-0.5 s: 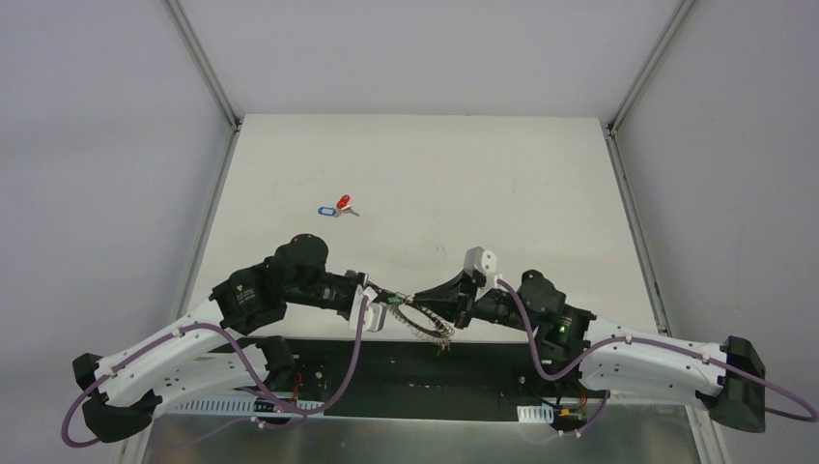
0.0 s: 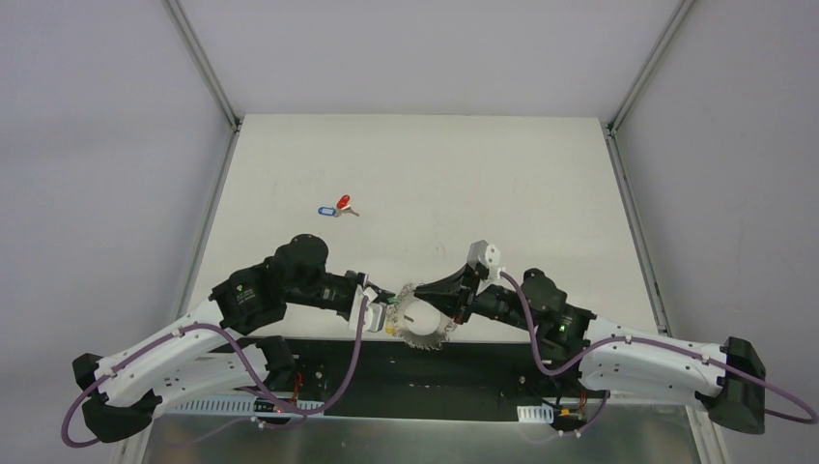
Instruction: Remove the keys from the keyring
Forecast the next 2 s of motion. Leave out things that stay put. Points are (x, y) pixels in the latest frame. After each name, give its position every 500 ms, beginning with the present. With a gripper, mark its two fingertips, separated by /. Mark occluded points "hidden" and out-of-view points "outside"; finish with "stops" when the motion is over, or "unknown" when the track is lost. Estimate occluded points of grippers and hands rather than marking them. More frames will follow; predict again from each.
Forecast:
key with green tag: (390, 300) hidden hidden (357, 220) (371, 222)
left gripper: (393, 296)/(389, 301) (385, 259)/(380, 264) (356, 221)/(349, 230) (356, 209)/(348, 214) (357, 185)/(338, 200)
right gripper: (415, 290)/(416, 295) (441, 268)/(445, 276) (455, 270)/(463, 283) (451, 273)/(466, 303) (468, 221)/(473, 254)

